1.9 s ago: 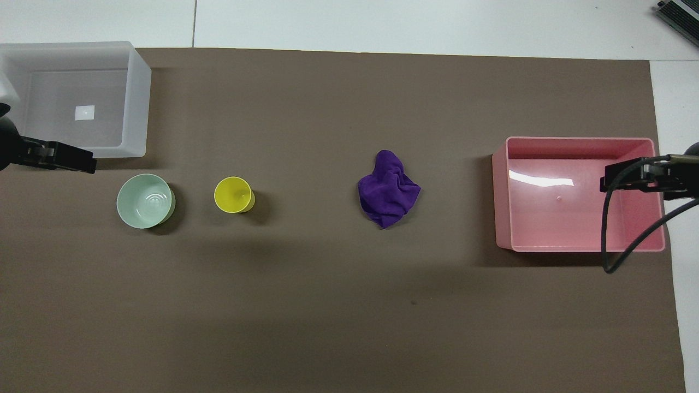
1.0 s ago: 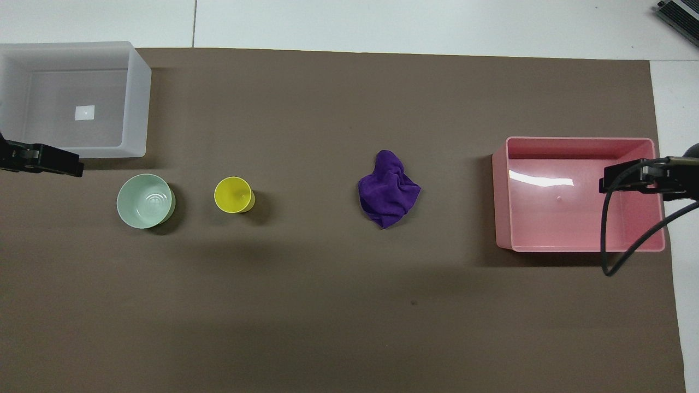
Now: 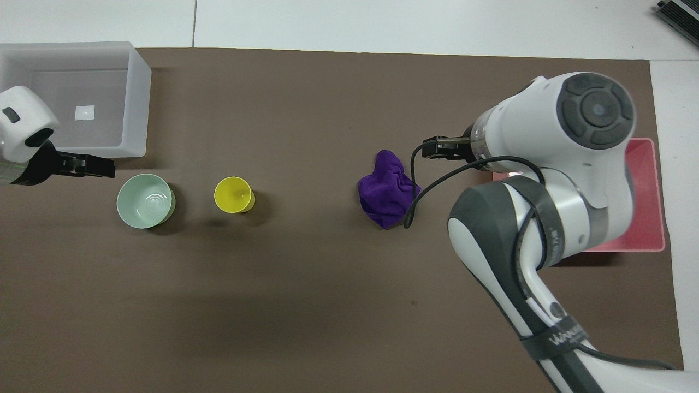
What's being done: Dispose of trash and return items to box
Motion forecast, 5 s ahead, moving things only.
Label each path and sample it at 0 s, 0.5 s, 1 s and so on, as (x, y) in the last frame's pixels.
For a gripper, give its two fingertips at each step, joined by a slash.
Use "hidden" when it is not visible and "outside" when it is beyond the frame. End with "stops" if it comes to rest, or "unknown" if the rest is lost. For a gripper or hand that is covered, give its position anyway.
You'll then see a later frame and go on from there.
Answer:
pale green bowl: (146, 201) (146, 201) (147, 201) (148, 197) (131, 177) (111, 146) (73, 91) (71, 80) (78, 94) (82, 105) (82, 105)
crumpled purple cloth: (389, 191) (389, 191) (390, 191) (398, 187) (427, 173) (481, 158) (582, 173) (584, 194) (565, 205) (559, 205) (559, 205)
robot's left gripper: (109, 170)/(59, 167) (134, 182)/(91, 181) (151, 190)/(112, 190) (143, 195)/(129, 195) (112, 184)/(111, 184) (83, 145)/(82, 145) (45, 94)/(44, 94) (45, 83)/(43, 83) (53, 96)/(52, 96) (60, 100)/(40, 101) (65, 101)/(17, 99)
robot's right gripper: (481, 155)/(433, 153) (422, 160)/(382, 164) (404, 172)/(368, 179) (398, 183)/(382, 186) (405, 177)/(401, 178) (482, 148)/(477, 148) (585, 162)/(580, 162) (581, 187)/(576, 187) (567, 197)/(556, 197) (594, 181)/(553, 181) (602, 178)/(555, 174)

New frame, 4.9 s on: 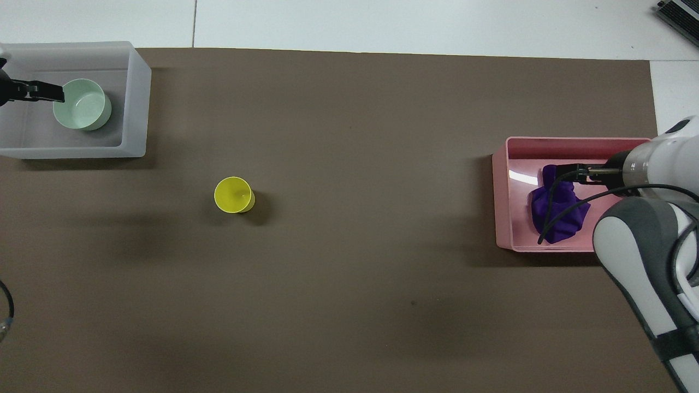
yellow cup: (234, 195) (234, 195) (234, 195) (231, 193) (213, 177) (176, 150) (87, 96) (72, 90) (74, 100) (79, 104) (79, 104)
robot's left gripper: (58, 95)/(11, 94) (124, 143)/(76, 139) (212, 176)/(169, 173) (229, 193)/(199, 191) (218, 192)/(217, 192) (166, 150)/(165, 150) (67, 97)/(65, 98) (53, 91)/(52, 91) (55, 102)/(53, 102) (73, 100)/(54, 102) (81, 88)/(33, 86)
robot's right gripper: (605, 179)/(559, 176) (619, 175)/(565, 169) (692, 189)/(625, 182) (686, 193)/(622, 186) stops

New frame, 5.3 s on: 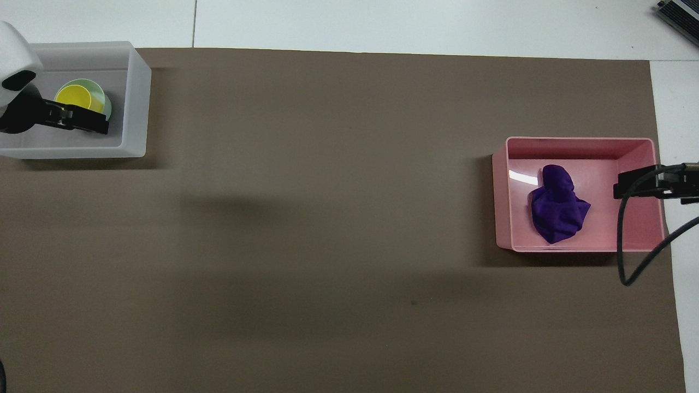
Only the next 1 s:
robot's left gripper: (102, 126)/(49, 119) (84, 150)/(24, 140) (77, 167)/(15, 157)

